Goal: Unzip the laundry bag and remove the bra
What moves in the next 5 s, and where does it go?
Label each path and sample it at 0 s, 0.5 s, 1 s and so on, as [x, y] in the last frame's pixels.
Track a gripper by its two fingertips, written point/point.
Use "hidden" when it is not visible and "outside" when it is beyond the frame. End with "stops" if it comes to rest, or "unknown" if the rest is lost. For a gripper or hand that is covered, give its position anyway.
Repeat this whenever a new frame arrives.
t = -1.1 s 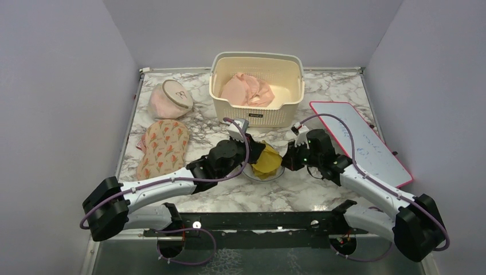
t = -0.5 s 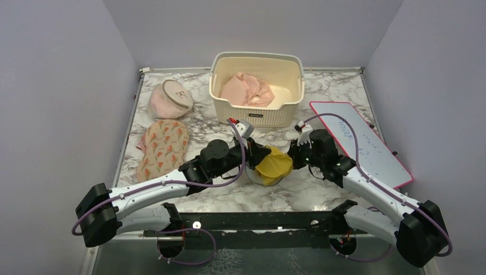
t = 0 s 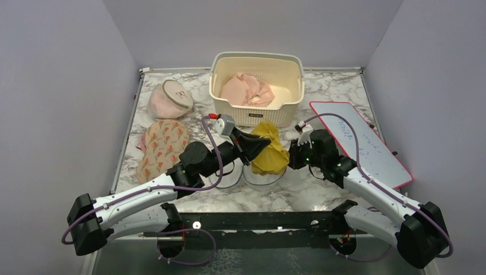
yellow bra: [270, 150] [276, 154] [264, 130] [266, 118] [264, 103] [263, 96] stops
robot's left gripper: [269, 138]/[270, 139] [268, 134]/[269, 135] [261, 117]/[263, 118] [254, 78]/[256, 78] [253, 48]/[265, 45] [231, 100]/[253, 97] [203, 150]/[226, 146] [192, 175]/[210, 167] [202, 172]/[211, 169] [206, 171]/[212, 170] [205, 158]/[207, 157]
robot's right gripper: [280, 159]/[281, 159] [280, 159]/[281, 159] [280, 159]/[281, 159] [280, 159]/[281, 159] [280, 159]/[281, 159] [280, 160]/[280, 159] [279, 160]/[280, 160] [279, 160]/[280, 160] [274, 161]/[285, 155] [273, 162]/[288, 154] [275, 161]/[289, 152]

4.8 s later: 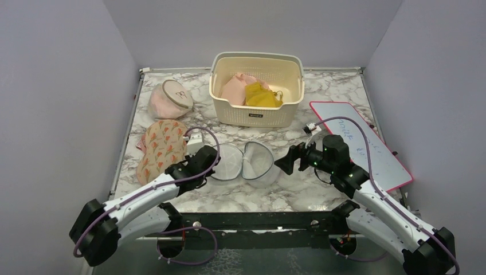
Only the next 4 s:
white mesh laundry bag with blue trim: [245, 163] [247, 156] [254, 158] [265, 165] [267, 169] [273, 166] [261, 163] [257, 165] [255, 166]
robot's left gripper: [206, 165]/[208, 165] [213, 142]/[215, 142] [235, 142]/[236, 143] [258, 154]/[259, 155] [271, 174]/[272, 176] [276, 176]/[283, 182] [264, 167]/[283, 182] [255, 160]/[274, 175] [212, 98]/[240, 105]
robot's right gripper: [275, 162]/[289, 153] [276, 159]/[291, 151] [280, 156]/[296, 148] [291, 151]/[308, 144] [293, 149]/[312, 145] [292, 150]/[311, 145] [296, 147]/[316, 144] [294, 150]/[312, 146] [301, 128]/[321, 121]

